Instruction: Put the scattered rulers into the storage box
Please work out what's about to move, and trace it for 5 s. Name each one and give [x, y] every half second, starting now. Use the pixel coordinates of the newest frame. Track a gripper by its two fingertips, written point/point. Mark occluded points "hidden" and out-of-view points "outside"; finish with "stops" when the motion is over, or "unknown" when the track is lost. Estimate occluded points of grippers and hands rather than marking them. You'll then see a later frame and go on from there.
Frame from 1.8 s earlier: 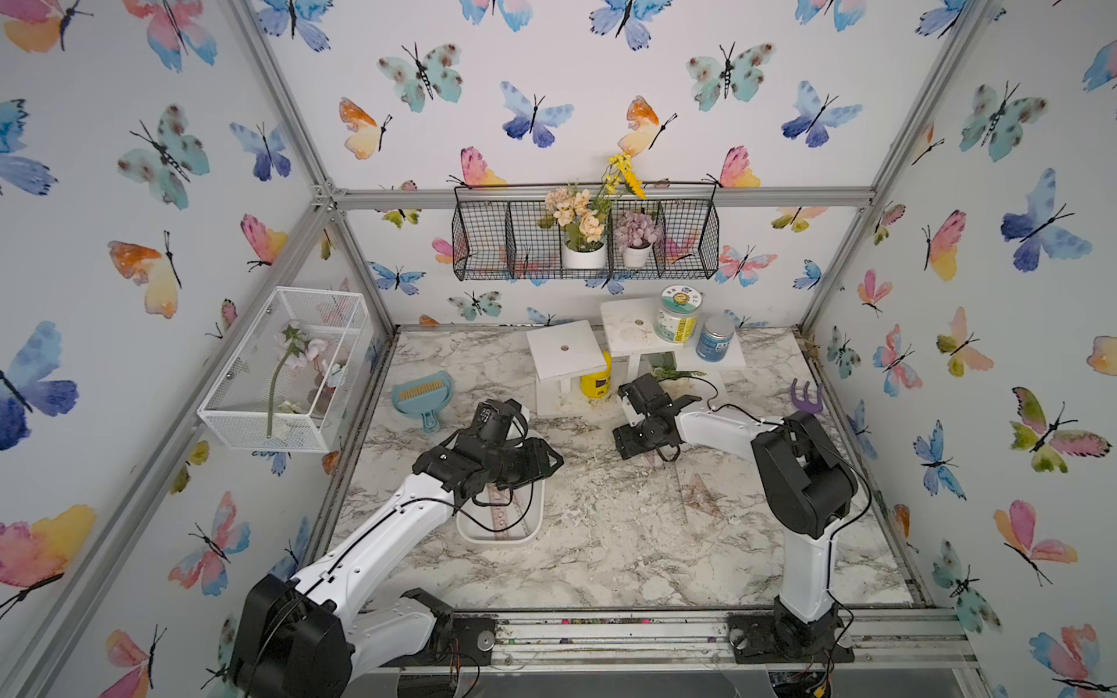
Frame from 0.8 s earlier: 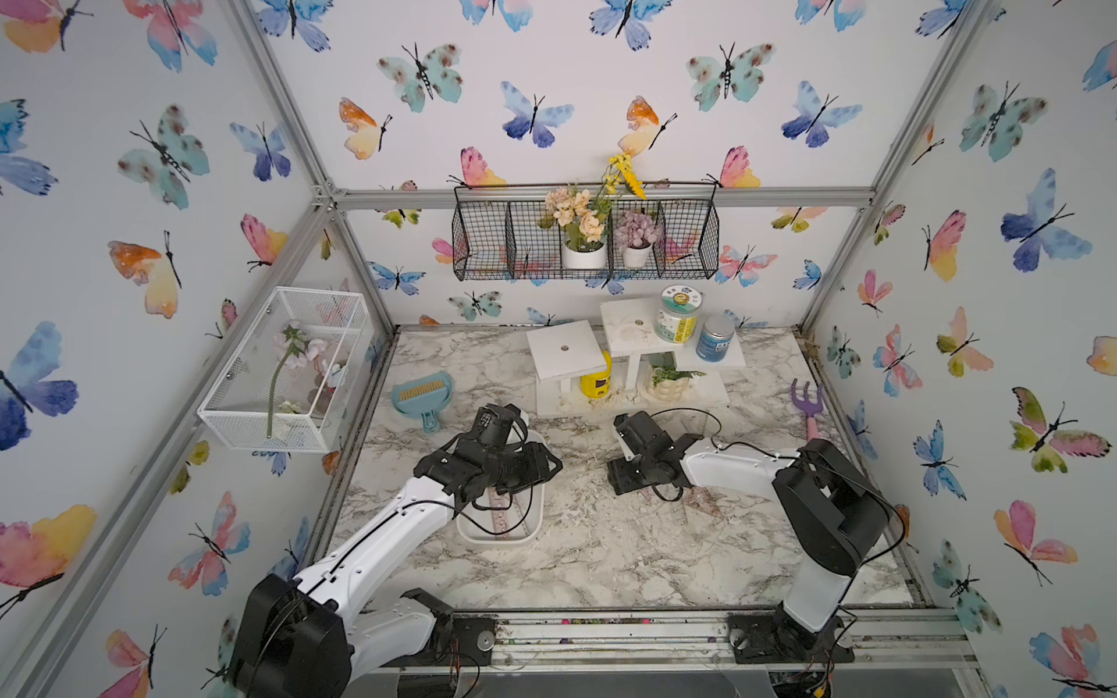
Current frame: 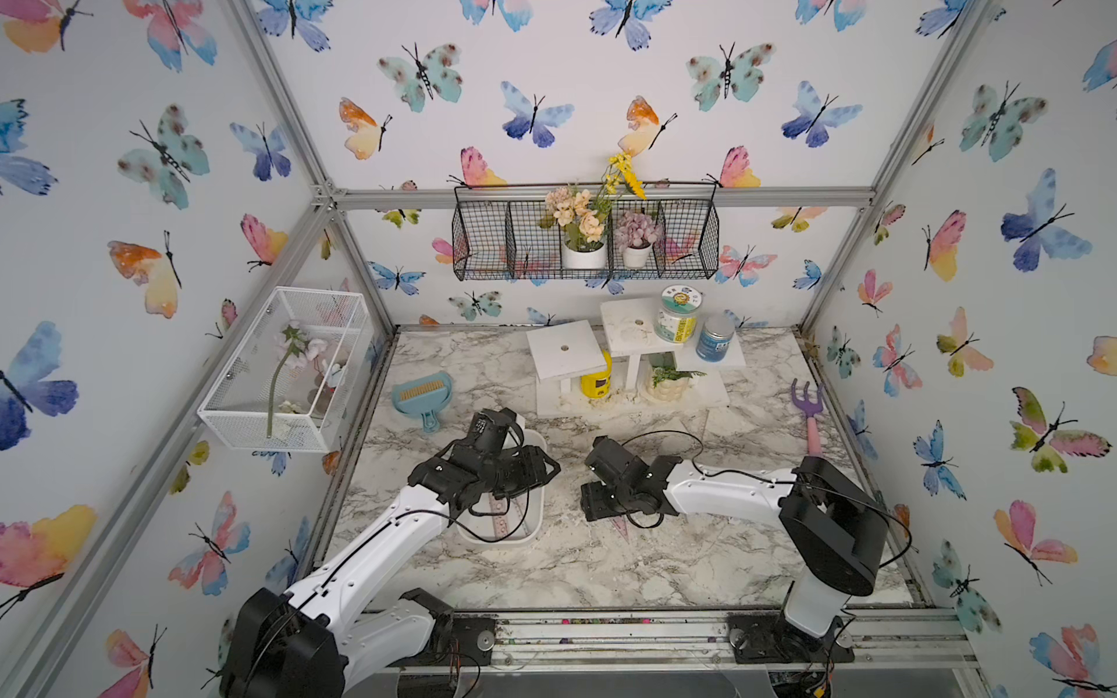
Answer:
left gripper: [558, 473]/[558, 466] [553, 467]/[553, 460] [549, 464]/[549, 457] [551, 466]/[551, 459] [563, 475]/[563, 467] [574, 483]/[574, 475] [590, 497]/[592, 489] [611, 514]/[616, 506] [617, 513]/[622, 506] stops
right gripper: [588, 520]/[585, 511] [584, 520]/[580, 511] [576, 520]/[571, 511] [577, 516]/[572, 507] [594, 507]/[590, 497] [611, 498]/[607, 488] [629, 500]/[626, 489] [646, 517]/[644, 506] [654, 523]/[651, 513] [653, 523]/[649, 513] [645, 523]/[641, 512]

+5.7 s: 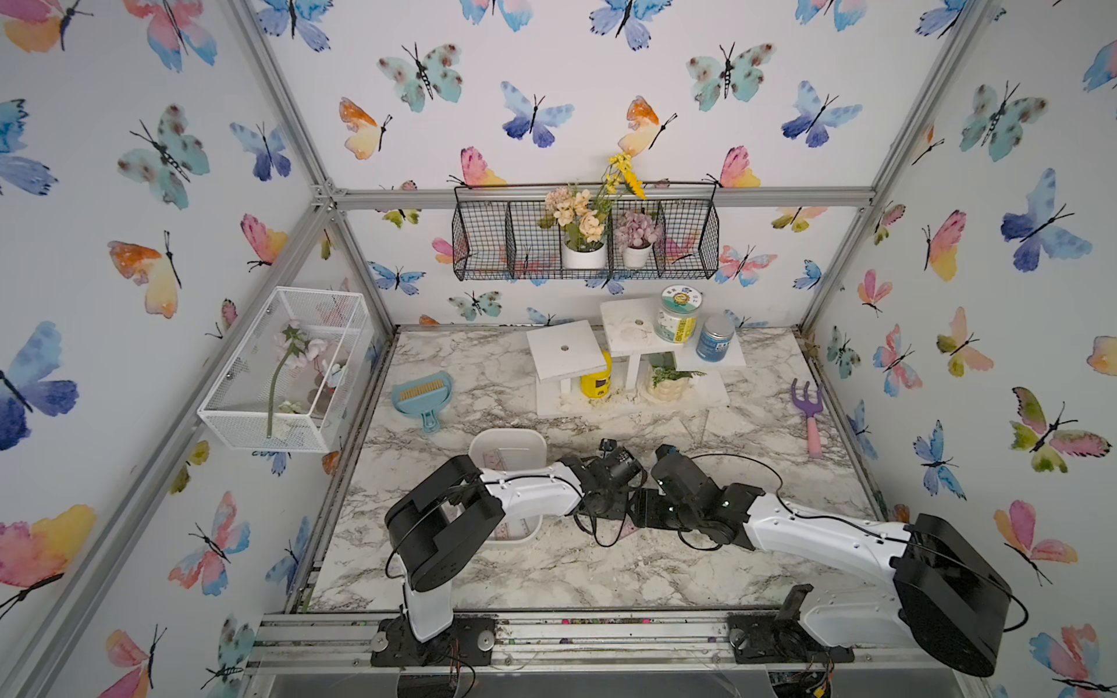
left gripper: [620, 517]/[627, 510] [621, 522]/[628, 514] [632, 529]/[641, 519] [646, 534]/[657, 523] [649, 534]/[661, 522] [649, 532]/[661, 520] [644, 532]/[654, 522] [625, 520]/[634, 511] stops
right gripper: [634, 522]/[630, 511] [643, 519]/[640, 510] [658, 528]/[655, 519] [671, 540]/[668, 531] [672, 543]/[669, 534] [674, 543]/[670, 534] [663, 546]/[660, 539] [651, 523]/[648, 517] [645, 513]/[643, 506] stops

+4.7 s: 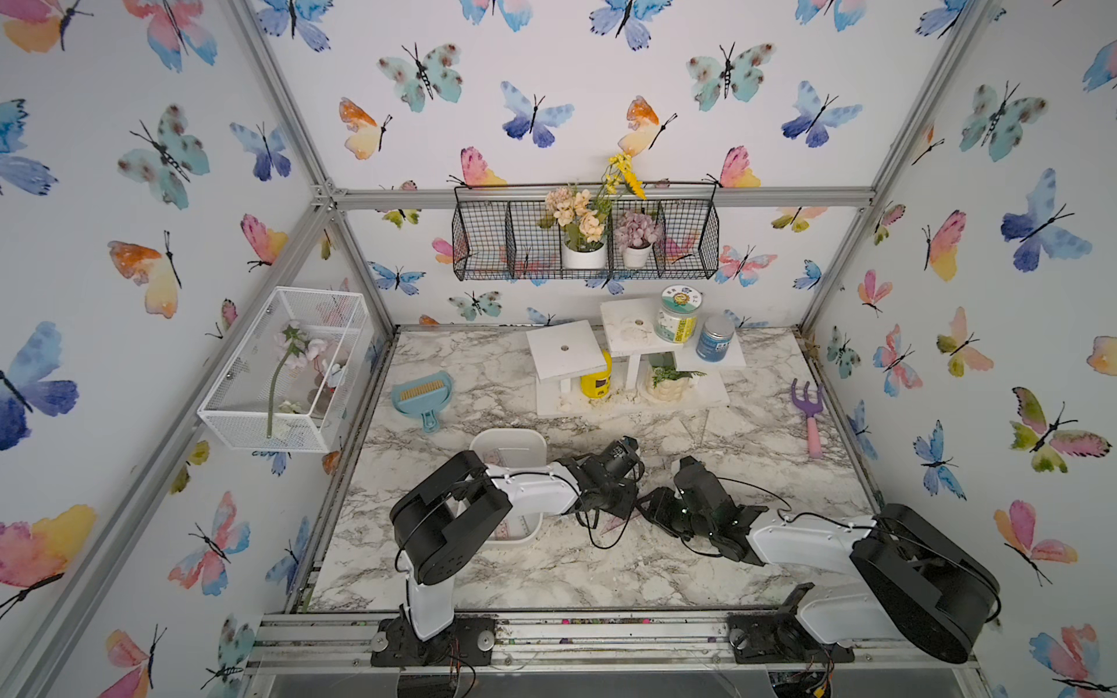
pink triangle ruler: [614, 517] [614, 517] [599, 494] [535, 477] [516, 479] [518, 481] [518, 483] hidden hidden hidden hidden
left gripper: [625, 517]/[632, 510] [625, 517]/[632, 510] [609, 492]/[614, 487] [529, 468]/[533, 460] [492, 467]/[496, 454] [522, 471]/[525, 457] [564, 475]/[565, 464] [587, 483]/[587, 473] [605, 491]/[605, 482] stops
right gripper: [639, 510]/[637, 503] [640, 510]/[639, 503] [625, 478]/[623, 471] [553, 449]/[553, 442] [518, 452]/[518, 445] [570, 464]/[570, 456] [643, 476]/[642, 466] [657, 482]/[655, 473] [656, 488]/[653, 479] stops

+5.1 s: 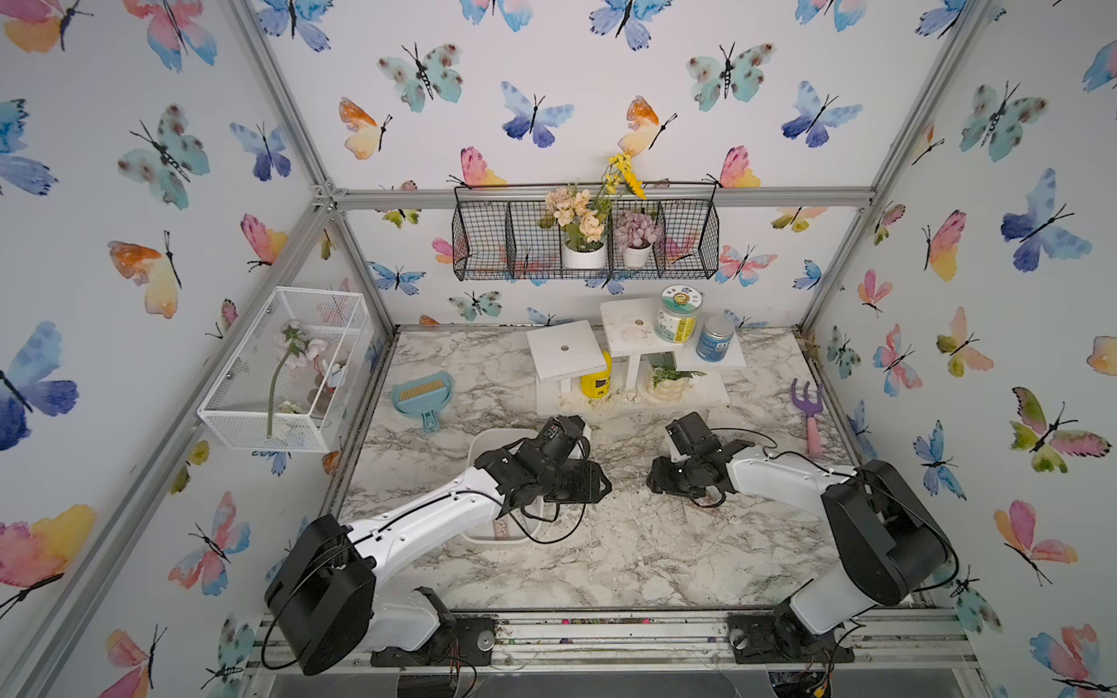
clear plastic ruler: [668, 480] [636, 489] [607, 497] [602, 497] stops
left gripper: [609, 492]/[609, 483] [602, 487]/[602, 479] [588, 483]/[588, 475] [582, 479]/[582, 472] stops
right gripper: [649, 489]/[648, 482] [619, 497]/[616, 488] [594, 500]/[590, 492] [605, 498]/[600, 490] [620, 512]/[615, 505] [622, 516]/[617, 509] [619, 520]/[614, 513] stops

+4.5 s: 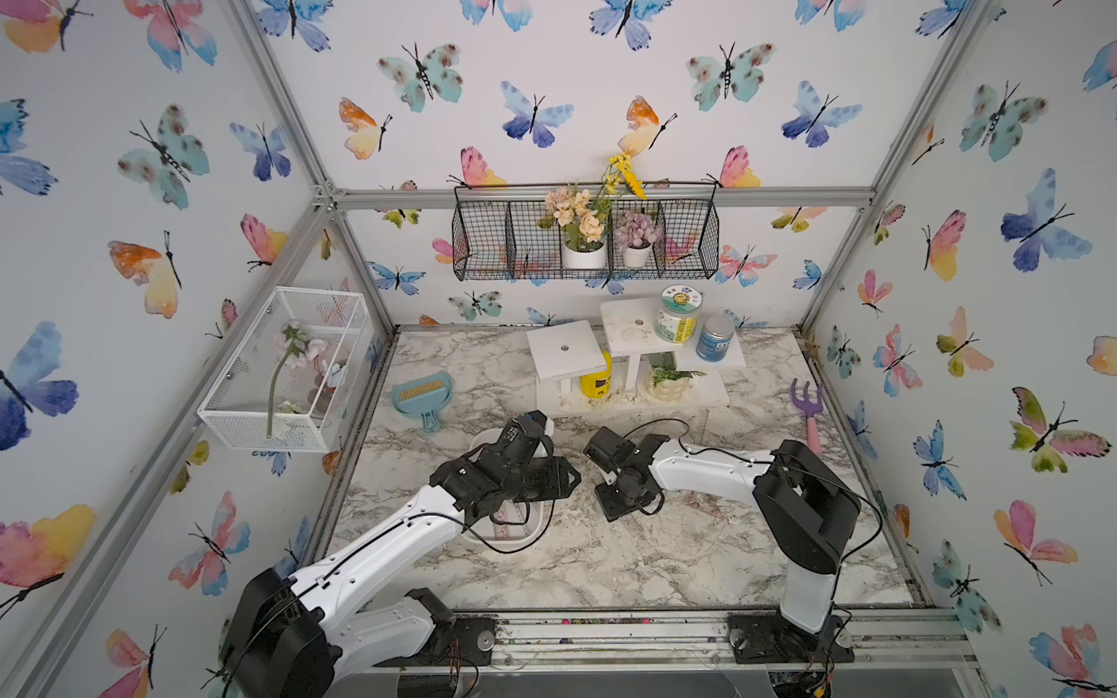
clear plastic ruler: [593, 497] [593, 497] [593, 497] [593, 497] [593, 497] [593, 497] [595, 497] [597, 497] [597, 488] [523, 466] [501, 472]
left gripper: [579, 482]/[579, 475] [576, 485]/[576, 478] [579, 489]/[579, 482] [588, 485]/[592, 476] [594, 485]/[600, 474] [595, 483]/[602, 471] [597, 485]/[604, 475] [600, 488]/[605, 481] [606, 480]/[610, 475] [535, 446]/[538, 439] [503, 450]/[509, 442]
right gripper: [613, 520]/[607, 513] [613, 523]/[607, 517] [613, 522]/[607, 515] [616, 522]/[611, 515] [617, 521]/[611, 514] [618, 520]/[613, 513] [618, 519]/[613, 512] [618, 518]/[613, 510] [618, 481]/[613, 470] [630, 459]/[627, 450] [645, 455]/[641, 447]

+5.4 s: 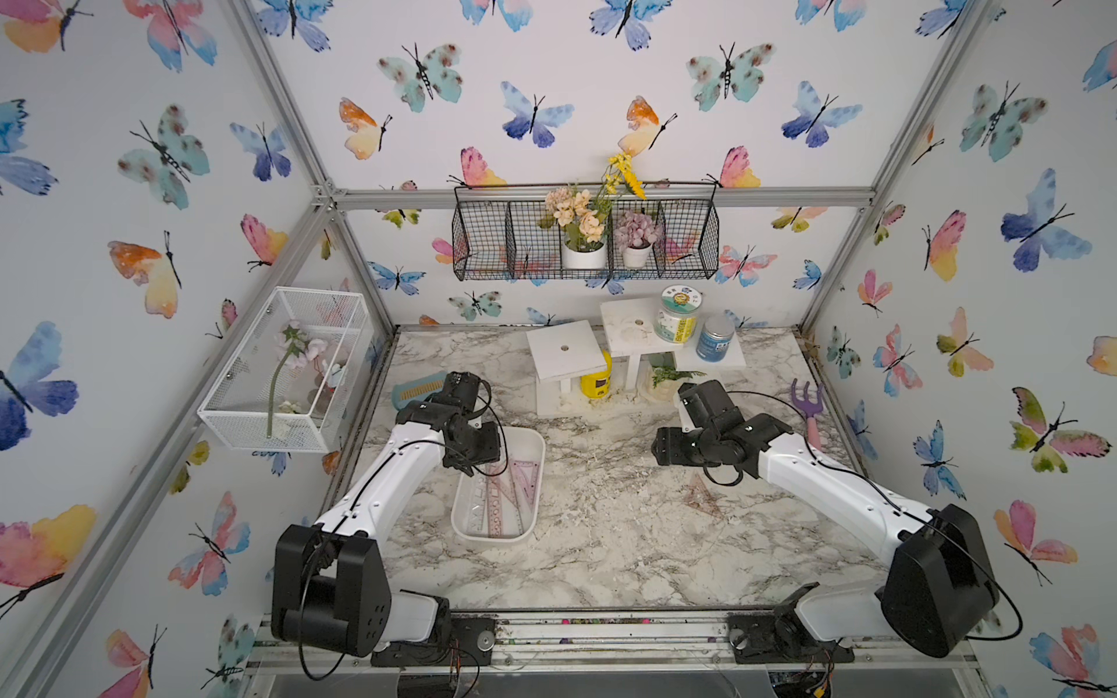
brownish triangle ruler: [700, 497] [700, 497] [698, 498] [689, 500] [670, 502] [651, 505] stops
left gripper: [489, 462]/[497, 454] [530, 456]/[533, 447] [560, 459]/[560, 451] [569, 462]/[569, 455] [570, 465]/[570, 458] [571, 467]/[571, 460] [576, 475]/[576, 468] [582, 482]/[582, 475] stops
right gripper: [656, 455]/[653, 447] [672, 486]/[669, 477] [674, 501]/[670, 492] [664, 504]/[660, 496] [643, 504]/[639, 496] [618, 502]/[614, 493] [629, 504]/[626, 496] [645, 508]/[642, 501] stops

